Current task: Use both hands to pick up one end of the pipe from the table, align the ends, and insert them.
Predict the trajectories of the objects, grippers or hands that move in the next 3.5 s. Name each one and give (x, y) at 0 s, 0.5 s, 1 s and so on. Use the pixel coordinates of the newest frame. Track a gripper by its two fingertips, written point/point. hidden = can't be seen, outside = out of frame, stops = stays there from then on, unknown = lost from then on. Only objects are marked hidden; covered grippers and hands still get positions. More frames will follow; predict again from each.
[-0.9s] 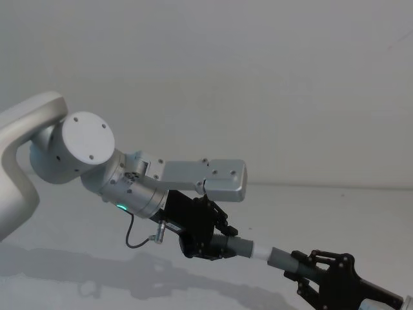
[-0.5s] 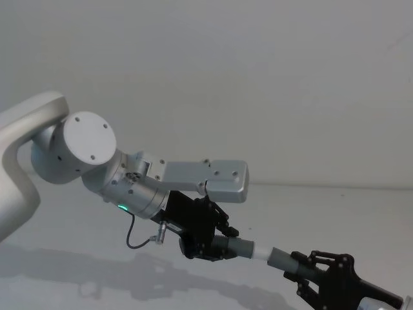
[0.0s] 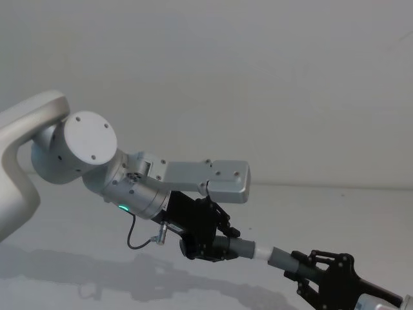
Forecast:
gray pipe with socket end: (304, 269) (303, 265) (299, 262) (298, 265) (298, 269) stops
robot's right gripper: (285, 272)/(290, 258) (284, 269)/(289, 254) (280, 264)/(286, 250) (279, 270)/(285, 255) (280, 278)/(285, 262) (278, 277)/(283, 261) stops

